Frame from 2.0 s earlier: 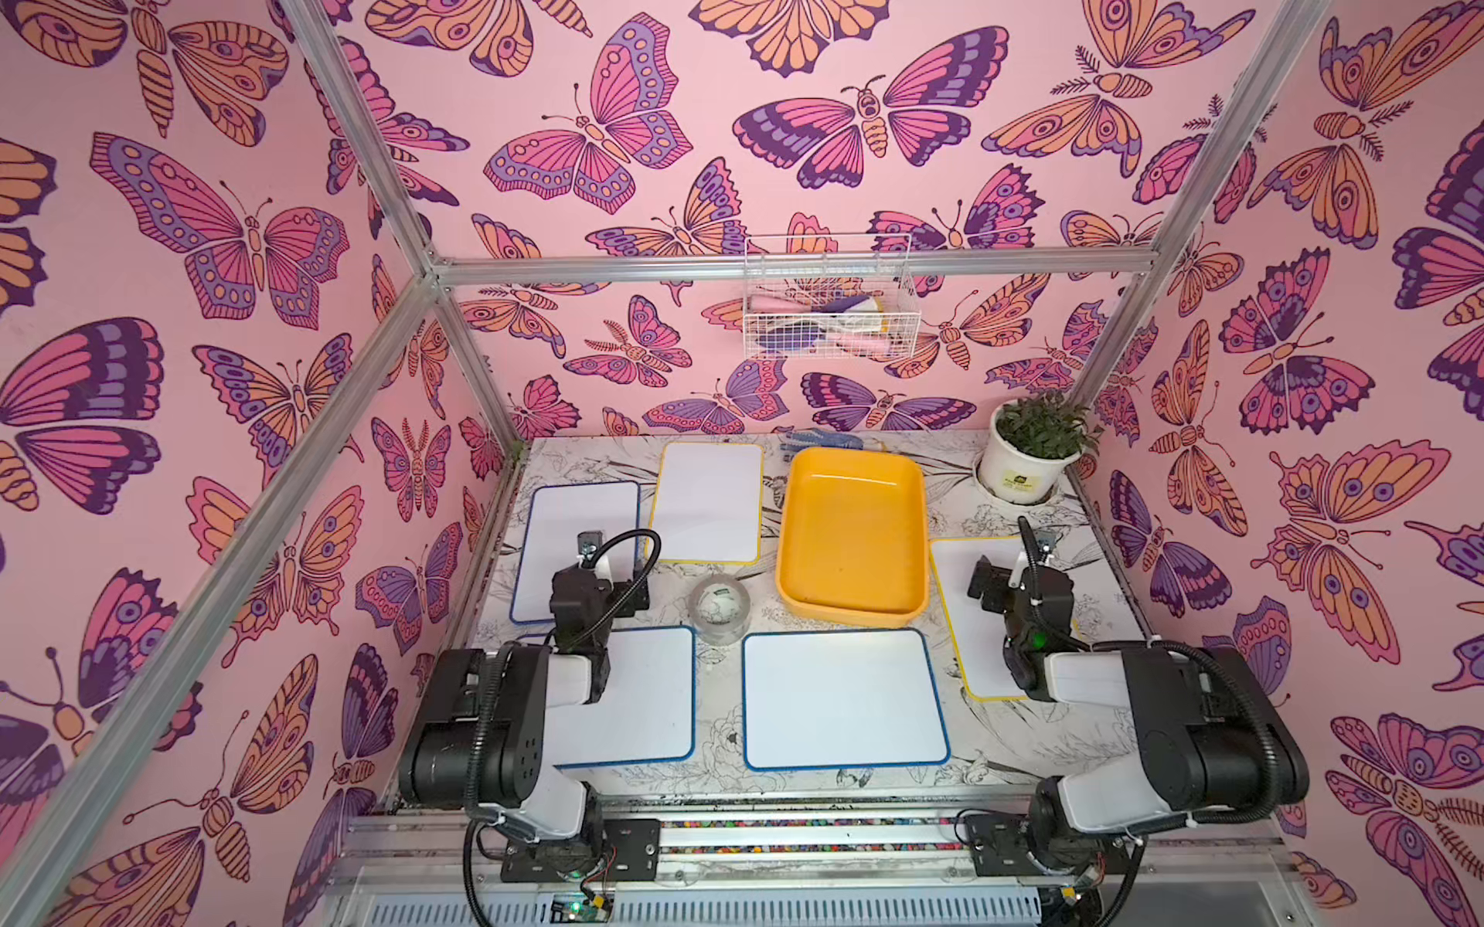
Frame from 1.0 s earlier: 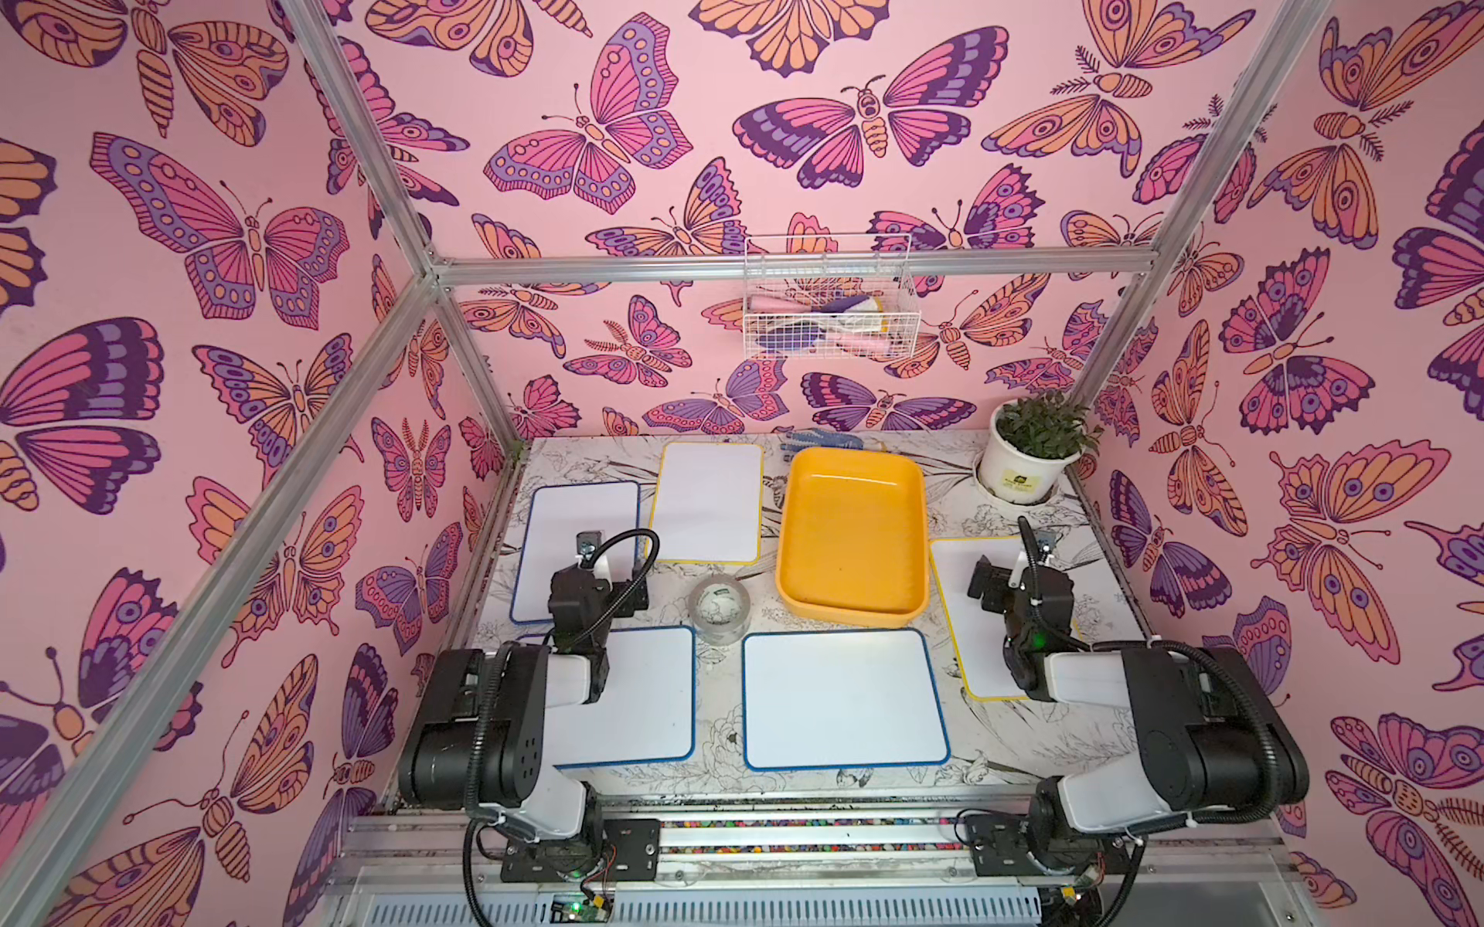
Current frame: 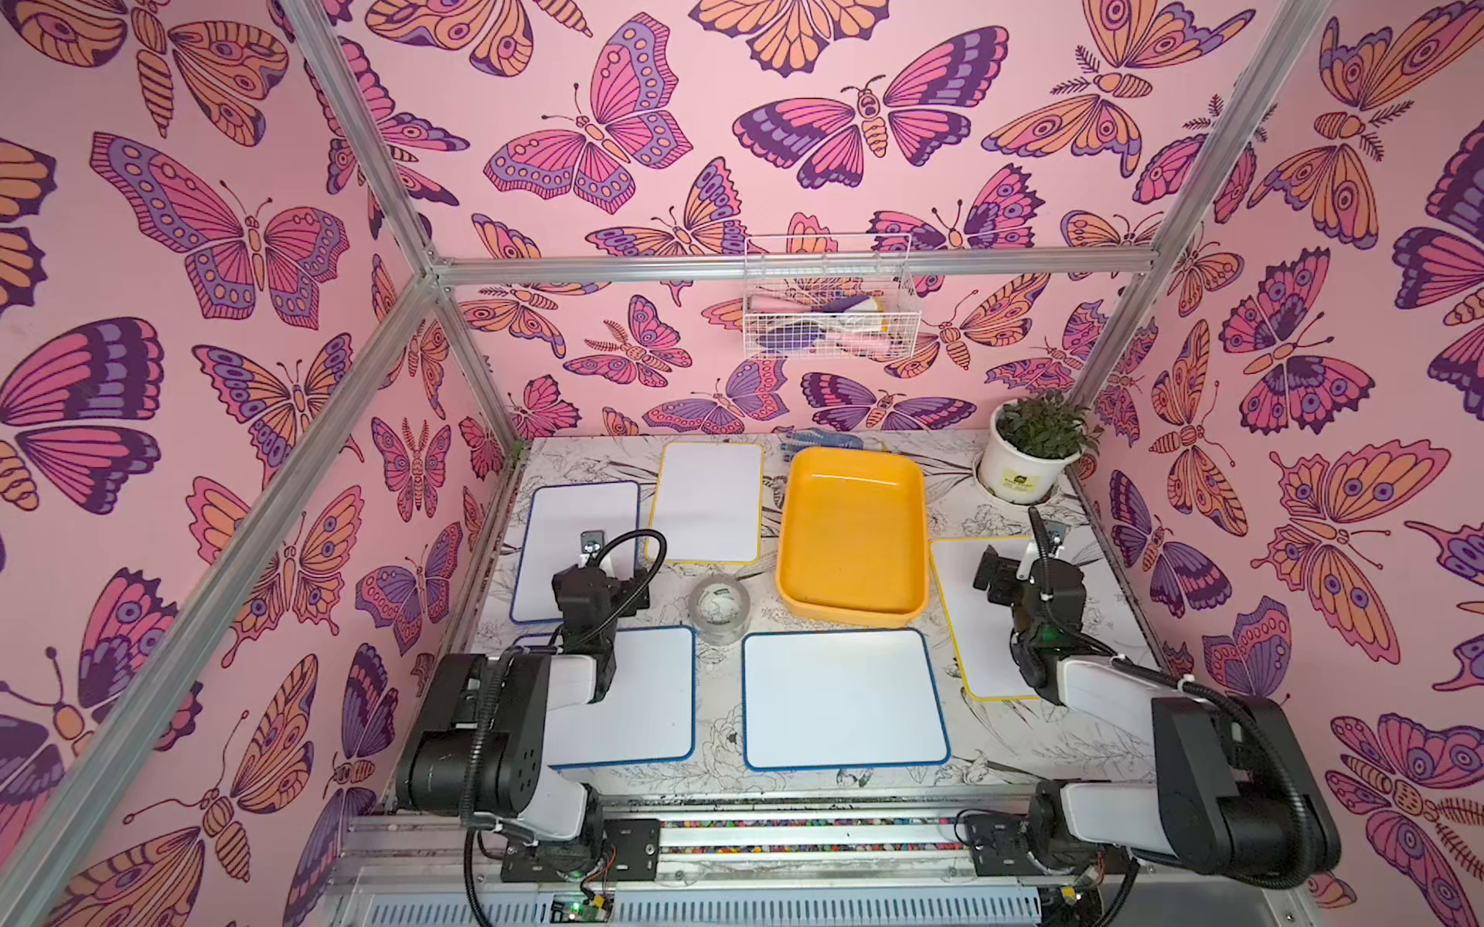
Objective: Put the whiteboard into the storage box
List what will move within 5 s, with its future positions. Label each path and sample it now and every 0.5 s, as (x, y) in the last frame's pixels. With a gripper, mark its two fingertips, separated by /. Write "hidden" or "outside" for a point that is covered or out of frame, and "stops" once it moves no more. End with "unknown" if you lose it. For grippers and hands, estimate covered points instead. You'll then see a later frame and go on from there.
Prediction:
robot's left gripper: (578, 568)/(635, 564) (581, 536)/(641, 532) (595, 524)/(653, 517) (607, 554)/(665, 544) (641, 597)/(693, 588) (689, 614)/(741, 612) (723, 644)/(775, 641) (736, 645)/(785, 641) (710, 631)/(757, 621) (716, 635)/(765, 628) (705, 661)/(764, 654)
robot's right gripper: (989, 549)/(1050, 561) (1017, 536)/(1079, 560) (951, 523)/(1011, 539) (863, 539)/(923, 542) (840, 561)/(897, 563) (847, 574)/(904, 578) (859, 590)/(916, 595) (884, 606)/(941, 614) (864, 622)/(917, 633) (844, 613)/(892, 630) (841, 586)/(887, 605)

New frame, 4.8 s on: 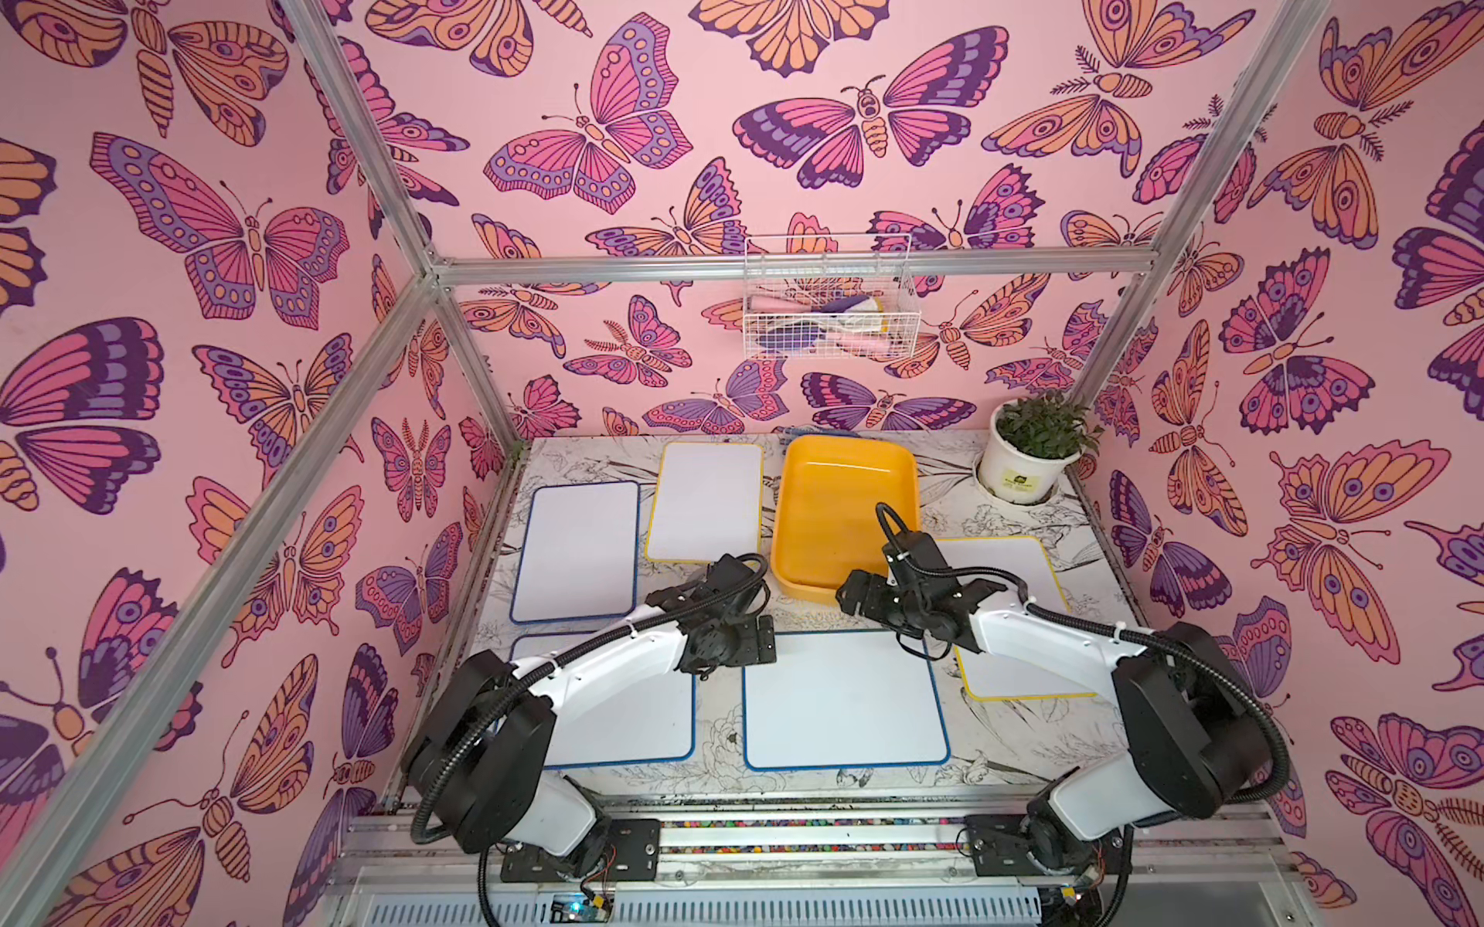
robot's left gripper: (709, 651)/(767, 644) (706, 681)/(766, 674) (715, 700)/(776, 694) (729, 702)/(788, 692) (744, 695)/(802, 682) (743, 690)/(800, 678) (741, 673)/(797, 663) (739, 666)/(795, 656) (740, 666)/(794, 655) (752, 668)/(804, 654) (762, 675)/(813, 657)
robot's right gripper: (838, 594)/(884, 612) (848, 594)/(895, 610) (882, 633)/(934, 647) (889, 667)/(944, 679) (876, 659)/(930, 670) (879, 657)/(930, 678) (892, 645)/(929, 685) (897, 638)/(927, 684) (893, 632)/(926, 673) (892, 630)/(938, 659) (896, 639)/(948, 659)

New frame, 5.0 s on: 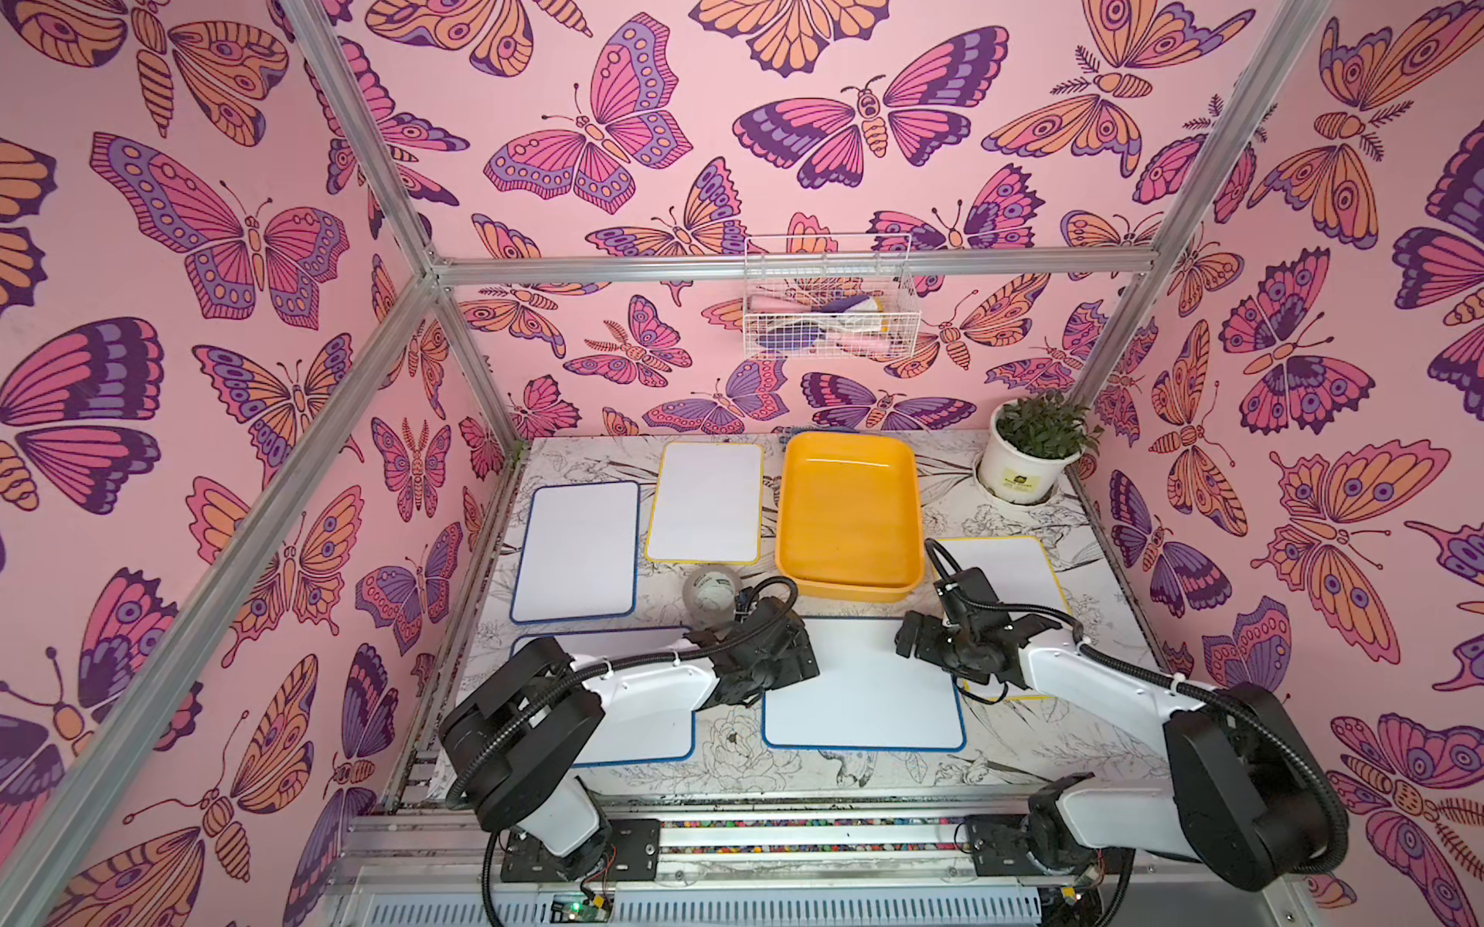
robot's right gripper: (896, 639)/(948, 659) (872, 639)/(926, 653) (879, 620)/(934, 629) (889, 654)/(947, 665) (885, 658)/(942, 674) (872, 657)/(929, 670) (879, 649)/(925, 679) (887, 651)/(909, 700) (900, 642)/(914, 690) (909, 644)/(919, 676) (917, 648)/(920, 660)

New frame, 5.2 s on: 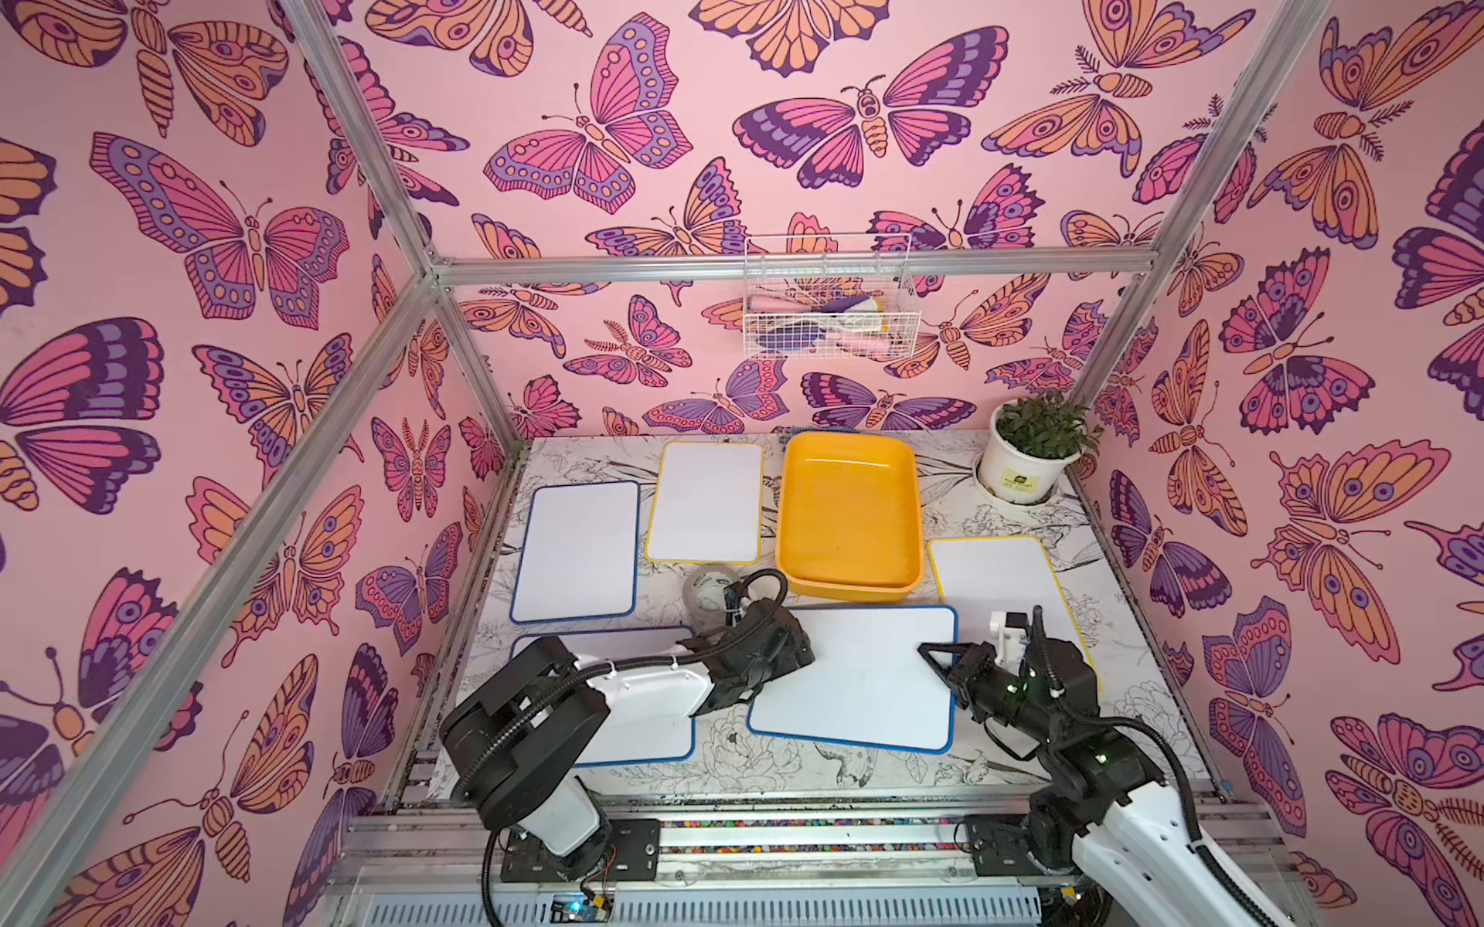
blue-framed whiteboard: (858, 677) (858, 679) (872, 633) (893, 579) (930, 519) (954, 510) (958, 510) (958, 508) (902, 506) (823, 503) (819, 494)
robot's left gripper: (762, 662)/(808, 641) (752, 691)/(800, 670) (756, 648)/(805, 626) (749, 608)/(791, 576) (801, 587)/(823, 546) (869, 571)/(879, 533) (896, 534)/(897, 505) (904, 518)/(904, 512) (870, 507)/(870, 504) (784, 494)/(784, 492) (782, 473)/(783, 471)
robot's right gripper: (919, 648)/(922, 656) (925, 648)/(926, 651) (943, 596)/(945, 598) (961, 548)/(962, 551) (997, 515)/(998, 519) (1021, 518)/(1021, 522) (1022, 524)/(1022, 527) (1022, 524)/(1022, 528) (995, 528)/(996, 544) (945, 541)/(961, 571) (914, 544)/(945, 562)

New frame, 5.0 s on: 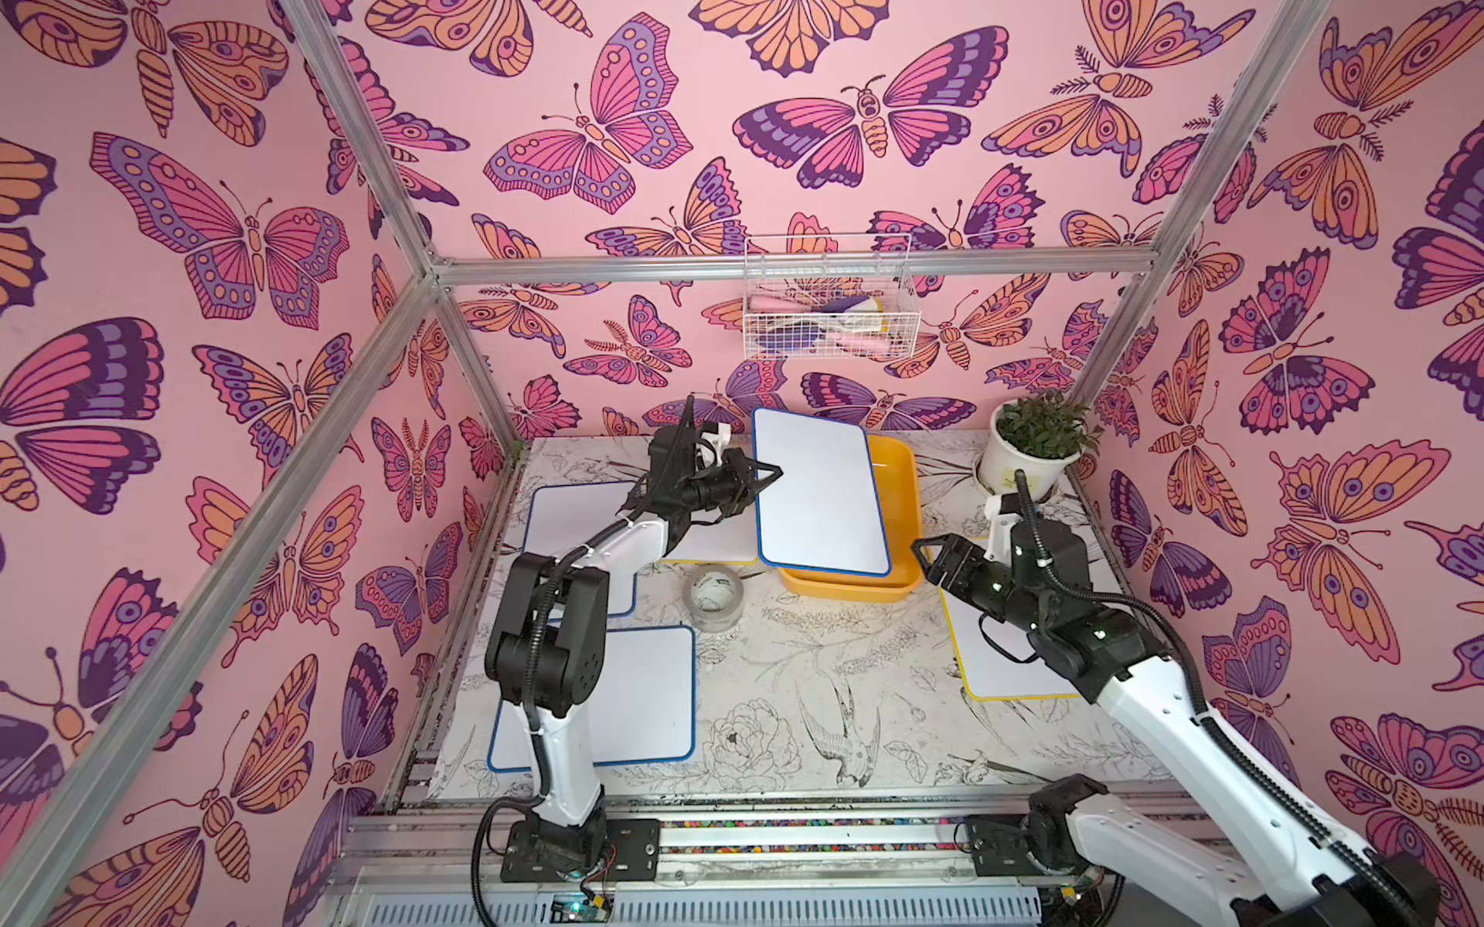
blue-framed whiteboard: (819, 494) (821, 508) (826, 501) (835, 508) (846, 514) stops
robot's left gripper: (782, 473)/(783, 471) (787, 484)/(788, 482) (794, 476)/(796, 474) (808, 481)/(809, 480) (822, 491)/(824, 489) (824, 493)/(840, 481) (807, 504)/(838, 485) (790, 498)/(833, 482) (759, 516)/(808, 505) (700, 579)/(753, 567) (670, 618)/(722, 600)
robot's right gripper: (914, 544)/(945, 562) (905, 553)/(939, 565) (902, 560)/(938, 570) (897, 563)/(936, 573) (896, 560)/(937, 570) (902, 559)/(943, 570) (905, 568)/(955, 581) (911, 569)/(963, 583) (908, 571)/(959, 586) (870, 591)/(923, 597) (849, 616)/(902, 617)

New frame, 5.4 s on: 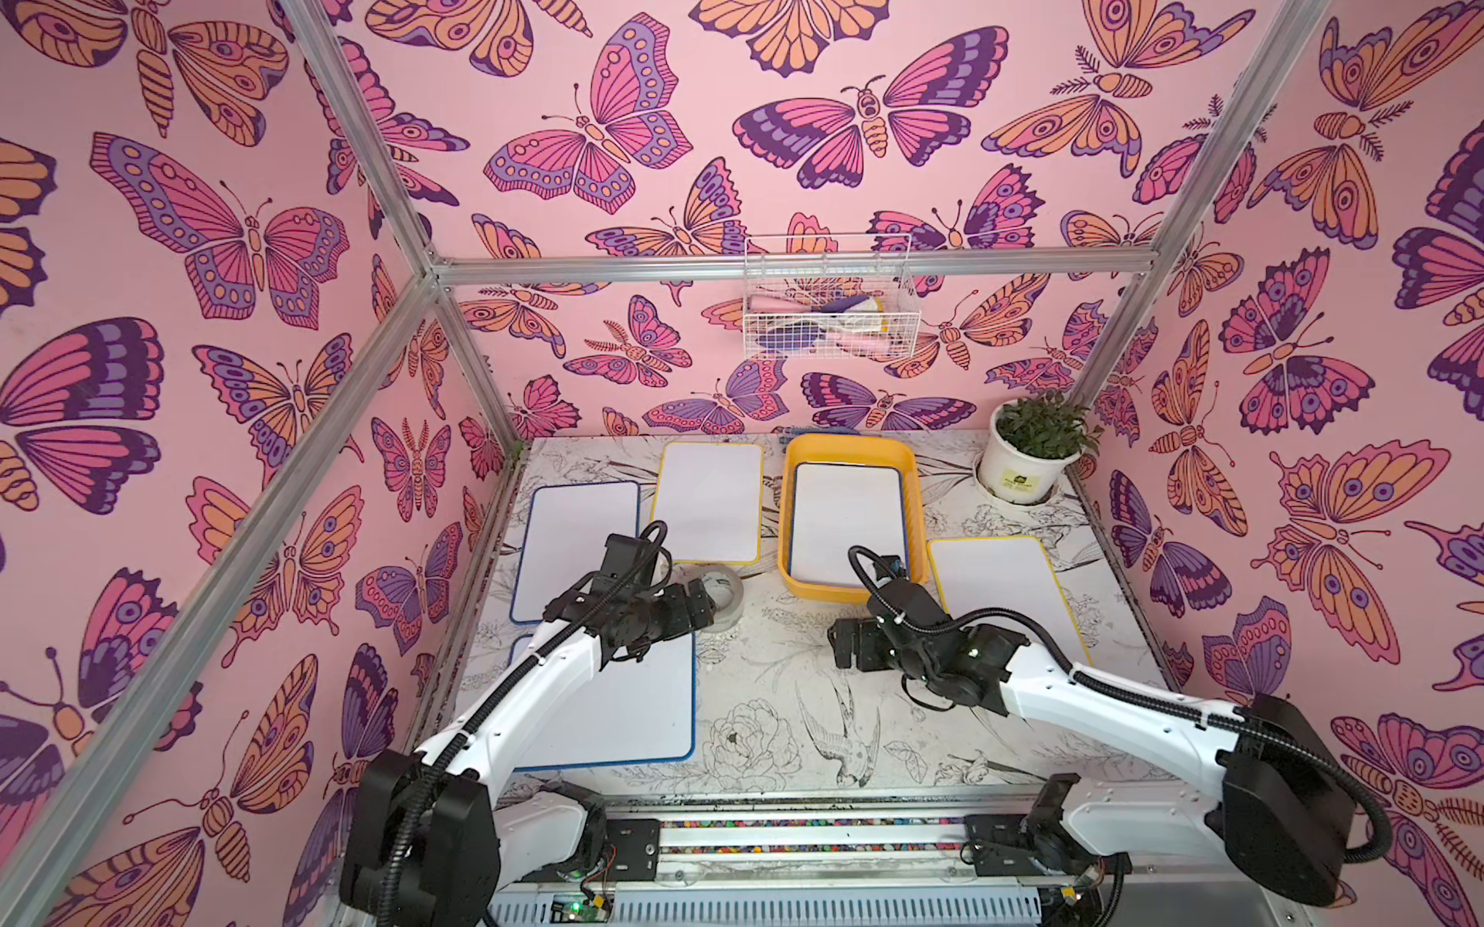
robot's left gripper: (662, 626)/(713, 606) (740, 613)/(795, 607) (789, 619)/(844, 617) (800, 607)/(855, 605) (800, 604)/(854, 599) (843, 600)/(899, 600) (894, 619)/(954, 627) (903, 619)/(962, 628) (903, 624)/(961, 635) (909, 626)/(968, 639) (915, 625)/(973, 637)
robot's right gripper: (829, 633)/(885, 629) (927, 595)/(981, 619) (925, 637)/(972, 669) (910, 642)/(951, 675) (876, 658)/(920, 685) (983, 589)/(1026, 631) (1018, 594)/(1059, 641) (1020, 599)/(1063, 643) (1024, 595)/(1068, 636) stops

